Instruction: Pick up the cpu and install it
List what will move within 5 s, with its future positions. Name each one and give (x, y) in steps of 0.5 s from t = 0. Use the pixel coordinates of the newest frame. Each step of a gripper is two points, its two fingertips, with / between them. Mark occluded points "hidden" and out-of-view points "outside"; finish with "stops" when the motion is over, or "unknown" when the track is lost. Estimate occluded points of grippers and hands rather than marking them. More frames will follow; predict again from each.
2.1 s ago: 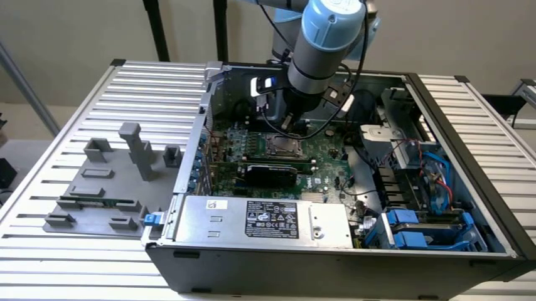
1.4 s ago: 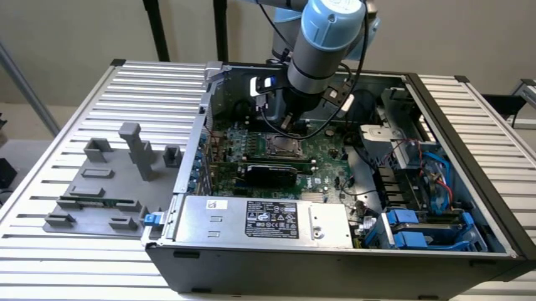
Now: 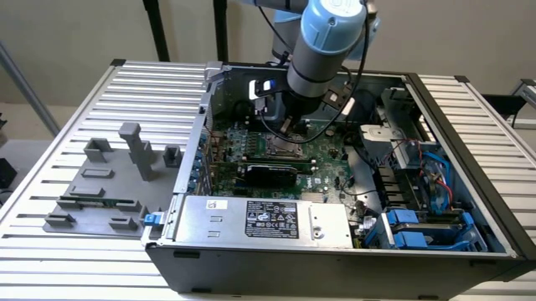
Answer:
gripper: (288, 131)/(288, 131) (283, 131)/(283, 131) (280, 131)/(280, 131) (280, 130)/(280, 130) (280, 132)/(280, 132) (279, 134)/(279, 134) (276, 137)/(276, 137) (272, 142)/(273, 142) (271, 144)/(271, 143) stops

